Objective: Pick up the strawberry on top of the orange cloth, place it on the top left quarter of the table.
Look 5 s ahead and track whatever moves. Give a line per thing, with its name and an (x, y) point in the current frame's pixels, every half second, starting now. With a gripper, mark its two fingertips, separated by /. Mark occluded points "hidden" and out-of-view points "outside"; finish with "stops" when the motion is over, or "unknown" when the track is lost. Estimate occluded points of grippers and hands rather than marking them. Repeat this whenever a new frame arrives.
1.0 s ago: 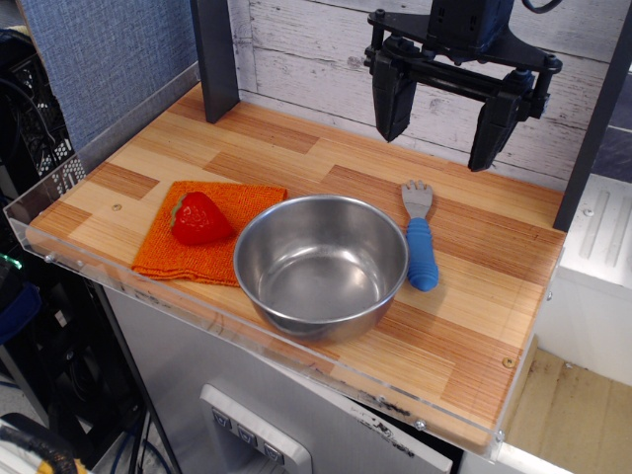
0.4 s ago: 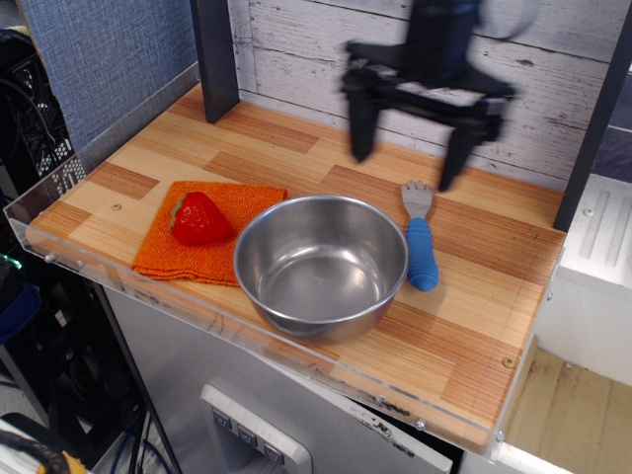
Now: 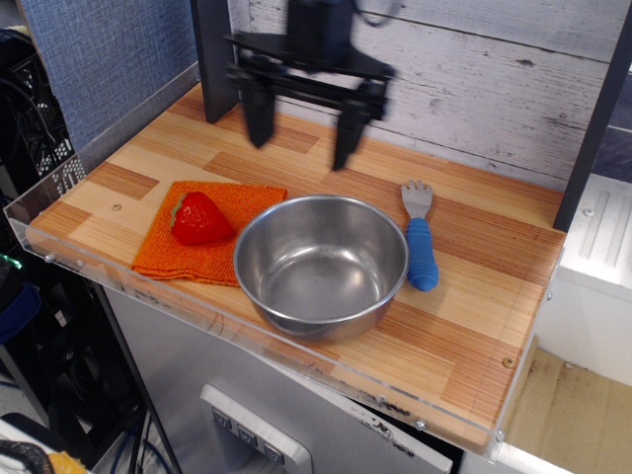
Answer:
red strawberry: (200, 220) (200, 220) (200, 220) (200, 220) (199, 221) (203, 224) (206, 220) (252, 138) (331, 147) (313, 150) (254, 159)
black robot gripper: (259, 146)/(339, 170) (178, 147)/(252, 170) (138, 165)/(199, 189) (142, 192)/(199, 212) (154, 218)/(212, 239) (166, 233)/(218, 252) (169, 231)/(221, 251) (215, 152)/(272, 172) (295, 157)/(344, 178) (287, 154)/(337, 176) (281, 136)/(339, 163)

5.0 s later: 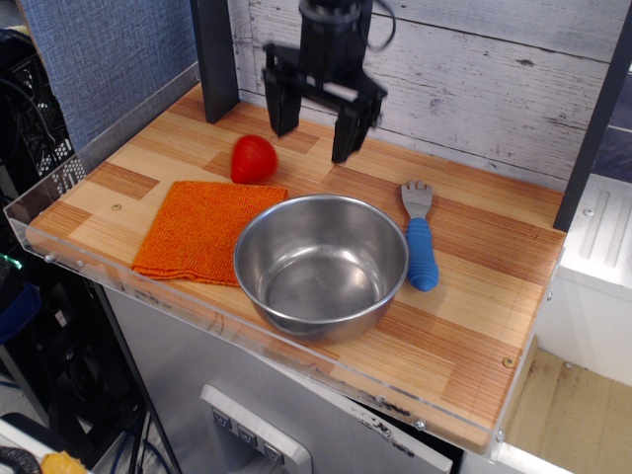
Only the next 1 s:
red strawberry: (254, 159) (216, 146) (238, 132)
black robot gripper: (281, 136)/(339, 163) (271, 98)/(334, 123) (262, 77)/(329, 100)

